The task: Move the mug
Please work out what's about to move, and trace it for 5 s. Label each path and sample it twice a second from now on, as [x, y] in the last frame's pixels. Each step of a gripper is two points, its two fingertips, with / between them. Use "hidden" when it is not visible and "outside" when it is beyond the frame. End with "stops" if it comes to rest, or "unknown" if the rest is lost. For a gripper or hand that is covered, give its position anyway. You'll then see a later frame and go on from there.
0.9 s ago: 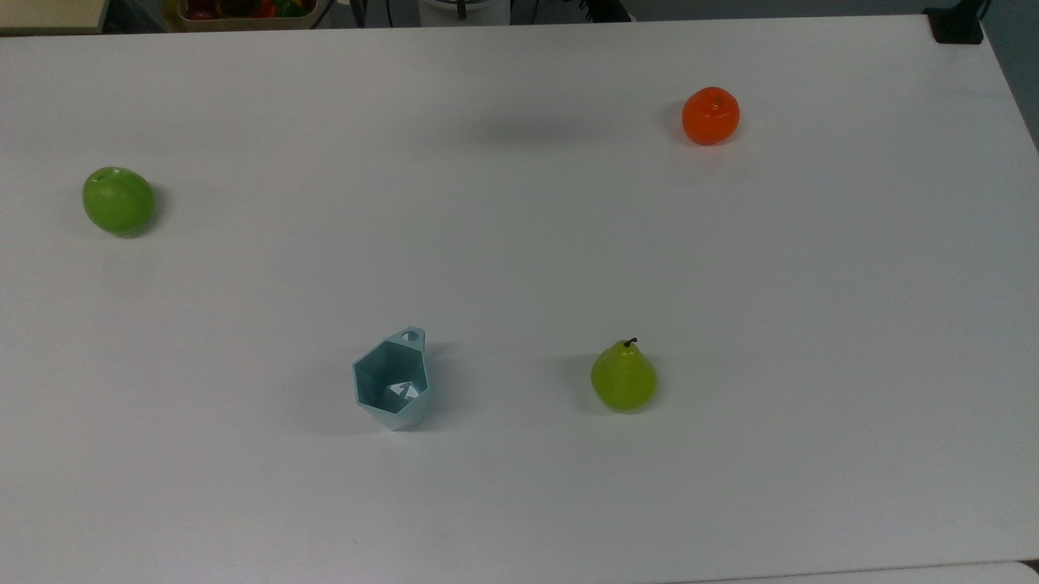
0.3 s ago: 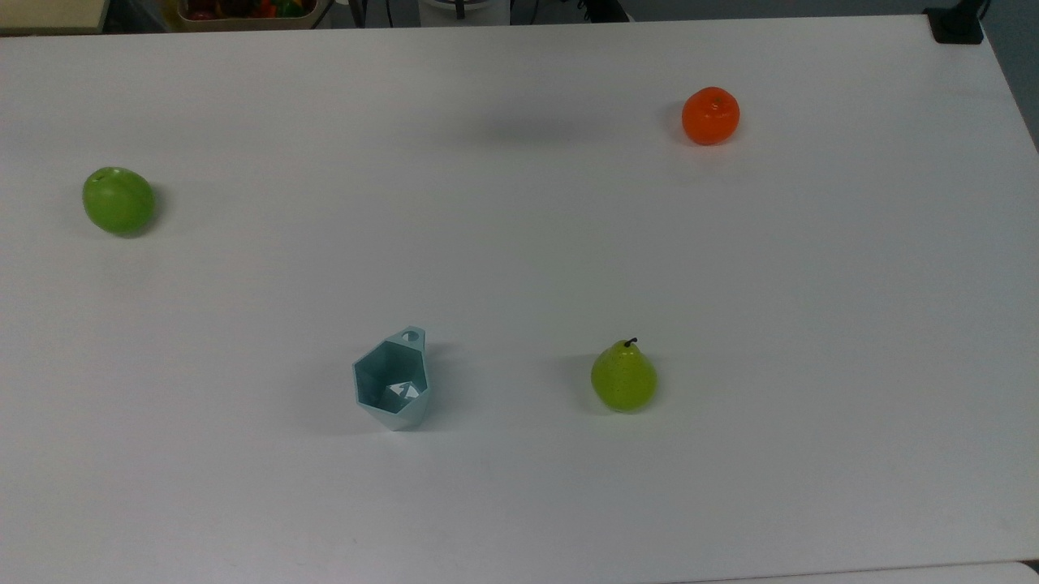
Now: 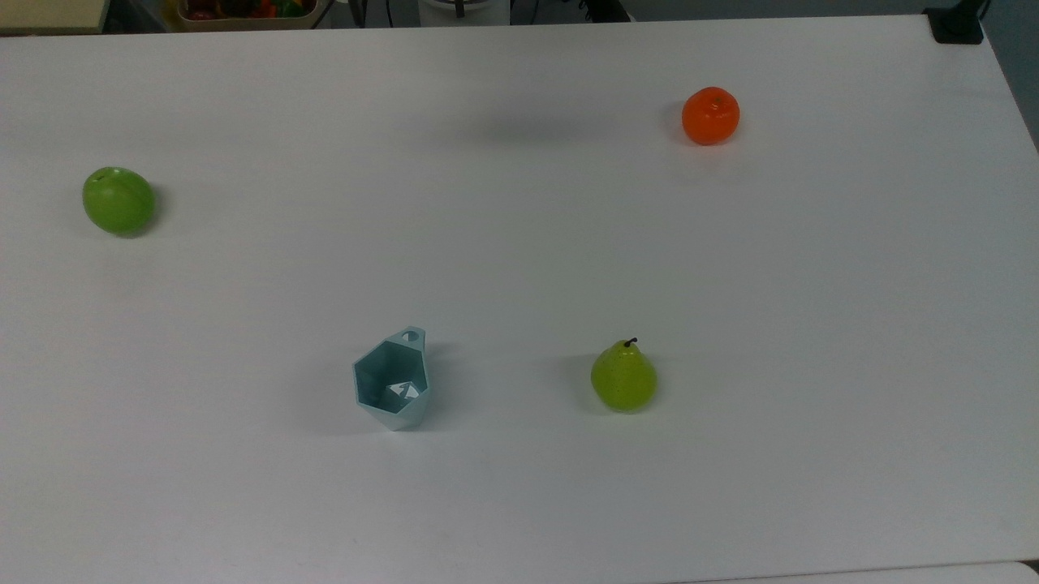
light blue hexagonal mug: [395, 381] [395, 381] [395, 381] [395, 381] [395, 381] [395, 381] [395, 381] [395, 382] [398, 385] [387, 388] [368, 379]
black two-finger gripper: outside outside [370, 123]/[468, 128] [385, 230]/[471, 242] [392, 310]/[468, 324] [390, 334]/[460, 347] [390, 347]/[445, 362] [396, 352]/[429, 361] [399, 353]/[421, 359] [388, 355]/[409, 360] [373, 342]/[396, 348]

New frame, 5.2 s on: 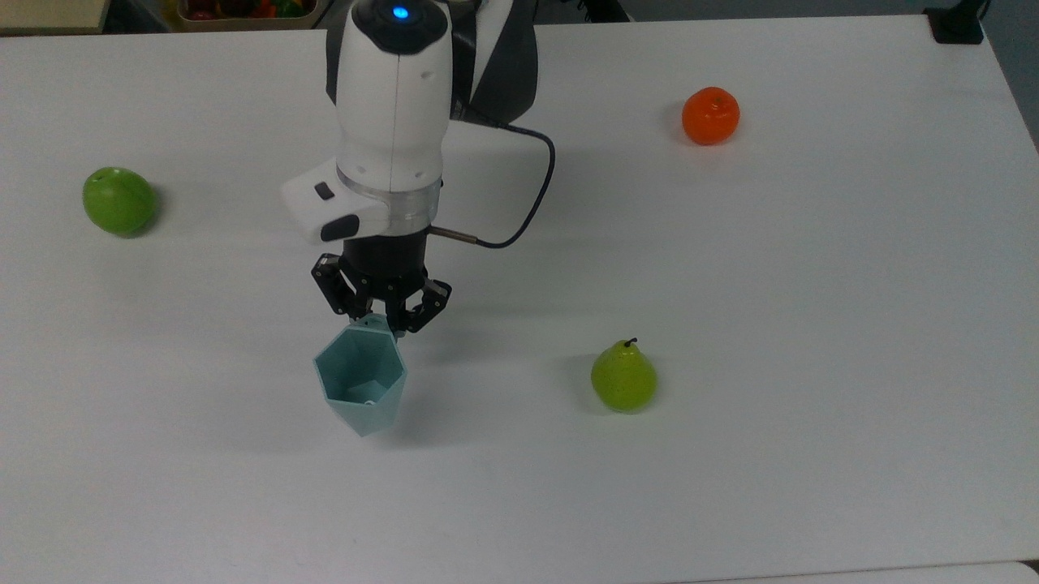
light blue hexagonal mug: [362, 375] [353, 267] [386, 138] [392, 106] [382, 132] [369, 150] [362, 156] stops
black two-finger gripper: [369, 336]/[393, 342] [358, 231]/[388, 236] [369, 93]/[400, 90] [374, 64]/[402, 61] [366, 94]/[392, 92] [356, 113]/[379, 113] [349, 121]/[374, 121] [343, 124]/[380, 126] [326, 111]/[388, 114] [313, 94]/[390, 97] outside

